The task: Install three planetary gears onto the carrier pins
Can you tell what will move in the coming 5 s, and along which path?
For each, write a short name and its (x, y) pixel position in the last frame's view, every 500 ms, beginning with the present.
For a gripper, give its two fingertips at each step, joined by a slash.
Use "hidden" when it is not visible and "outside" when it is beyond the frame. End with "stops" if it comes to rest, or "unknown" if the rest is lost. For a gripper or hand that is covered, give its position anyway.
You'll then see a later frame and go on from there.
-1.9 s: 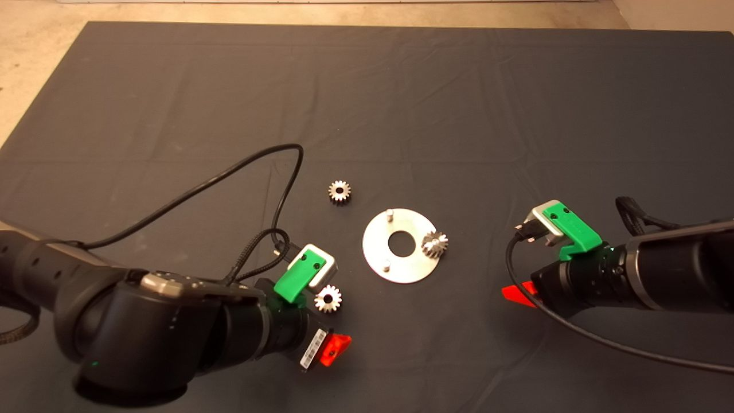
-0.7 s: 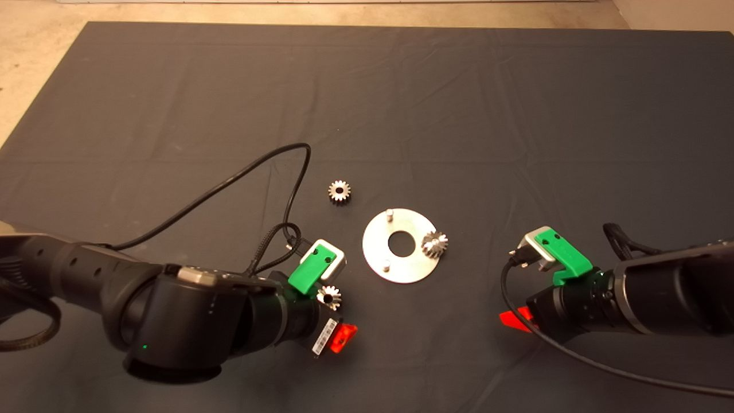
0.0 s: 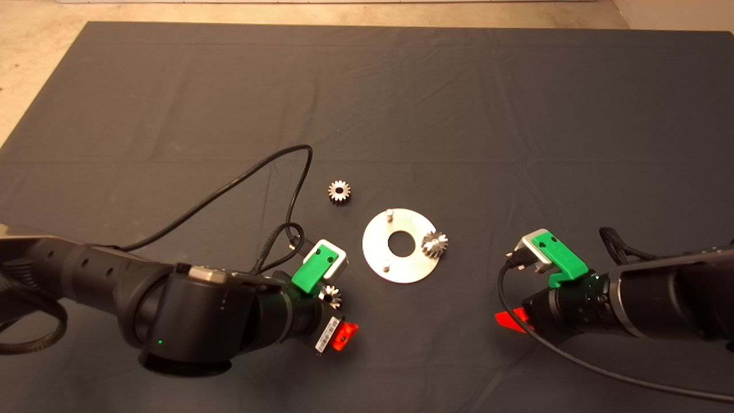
robot's left gripper: (303, 293)/(351, 325) (309, 294)/(355, 326) (312, 293)/(358, 325) (316, 294)/(358, 326) (318, 292)/(354, 320) (319, 292)/(350, 315) (321, 294)/(348, 314) (322, 294)/(346, 313) (323, 295)/(343, 310) stops

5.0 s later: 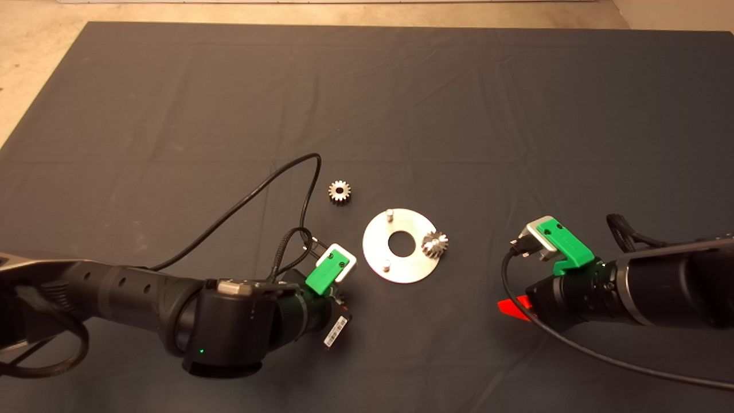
robot's left gripper: (325, 296)/(341, 309) (325, 297)/(339, 308) (323, 306)/(336, 317) (332, 298)/(345, 311) (372, 295)/(385, 308) (381, 282)/(394, 294) (379, 271)/(391, 283) (377, 263)/(388, 275) (383, 260)/(394, 272) stops

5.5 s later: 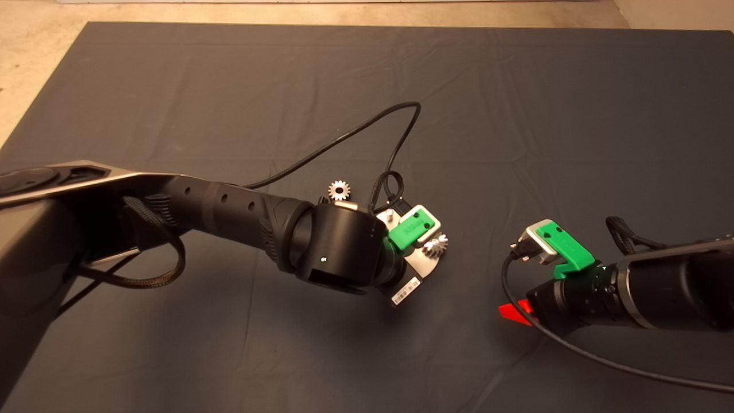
robot's left gripper: (389, 261)/(400, 273) (390, 261)/(401, 273) (390, 260)/(401, 272) (390, 259)/(400, 271) (388, 254)/(399, 266) (388, 244)/(399, 257) (383, 243)/(394, 255) (376, 242)/(387, 253) (376, 242)/(388, 253) (383, 249)/(395, 259) (381, 250)/(394, 260)

